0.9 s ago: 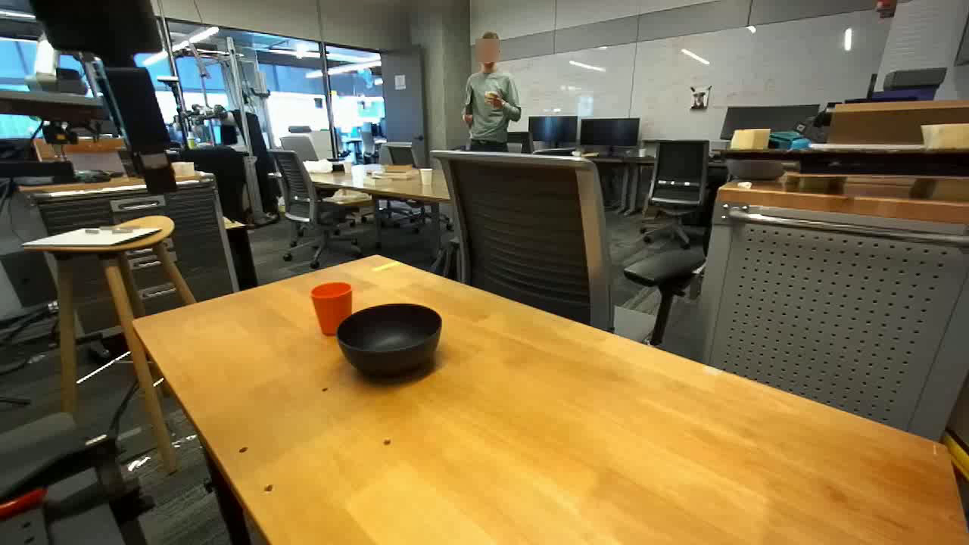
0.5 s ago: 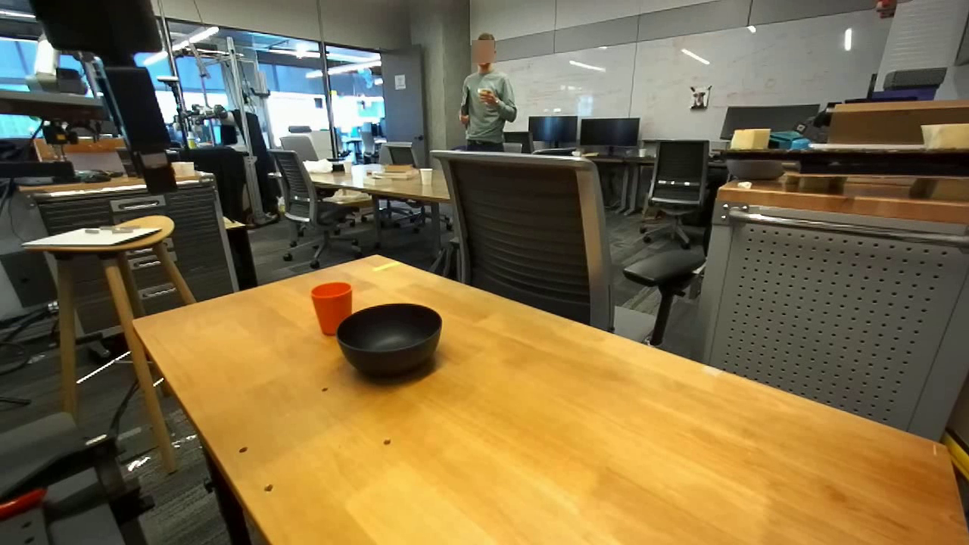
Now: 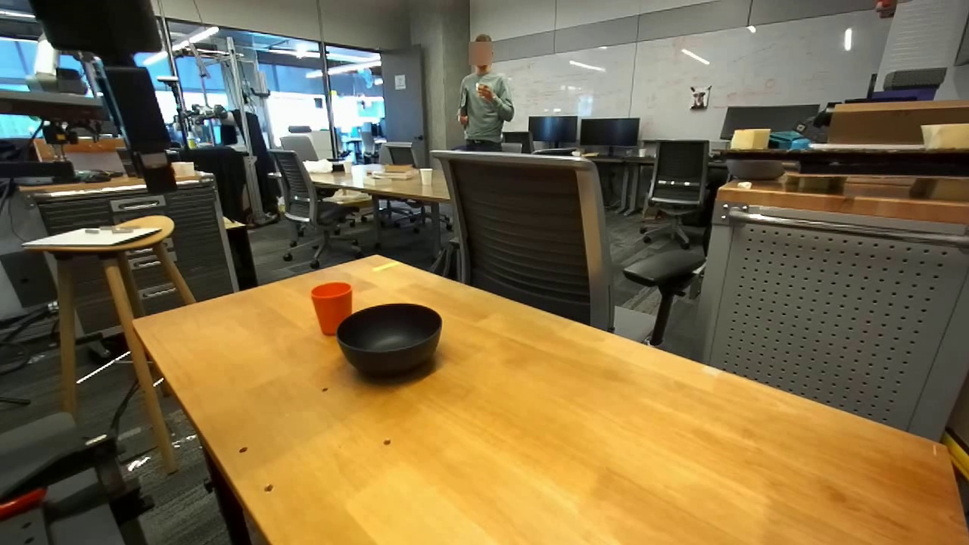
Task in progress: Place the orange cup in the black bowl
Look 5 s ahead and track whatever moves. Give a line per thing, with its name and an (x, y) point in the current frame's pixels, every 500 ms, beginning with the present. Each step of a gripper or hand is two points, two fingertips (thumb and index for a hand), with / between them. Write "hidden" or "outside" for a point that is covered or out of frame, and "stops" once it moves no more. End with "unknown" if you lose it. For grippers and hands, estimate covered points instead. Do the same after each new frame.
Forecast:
orange cup: (333, 309) (333, 309) (333, 309) (333, 309) (333, 309) (334, 309) (338, 307) (343, 306) (356, 273) (377, 263) (391, 285)
human hand on the left: (465, 117)/(465, 123) (473, 118)/(472, 124) (498, 119)/(496, 125) (506, 116)/(504, 122) stops
human hand on the right: (484, 86)/(478, 88) (490, 82)/(486, 84) (509, 70)/(503, 71) (517, 70)/(511, 73) (518, 71)/(512, 73) (518, 69)/(512, 72) (520, 67)/(514, 70) (522, 65)/(516, 67) (522, 65)/(516, 67) (520, 68)/(514, 69) (517, 71)/(511, 73)
gripper: (165, 190)/(151, 173) (165, 190)/(151, 173) (184, 188)/(173, 170) (275, 235)/(261, 218) (313, 273)/(292, 262) (349, 291)/(325, 284) (367, 317)/(348, 312) (360, 319)/(356, 317) (358, 297)/(358, 297) (393, 268)/(392, 267) (396, 321)/(396, 320)

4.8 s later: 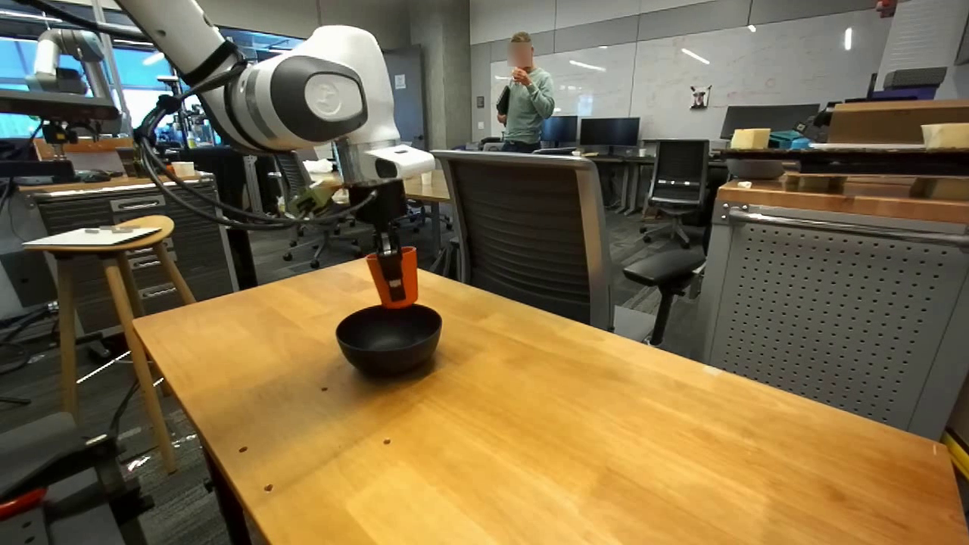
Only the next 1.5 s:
orange cup: (394, 279) (386, 296) (379, 313) (372, 329)
gripper: (400, 299)/(400, 298) (384, 351)/(385, 350) (369, 334)/(369, 319) (357, 252)/(348, 236)

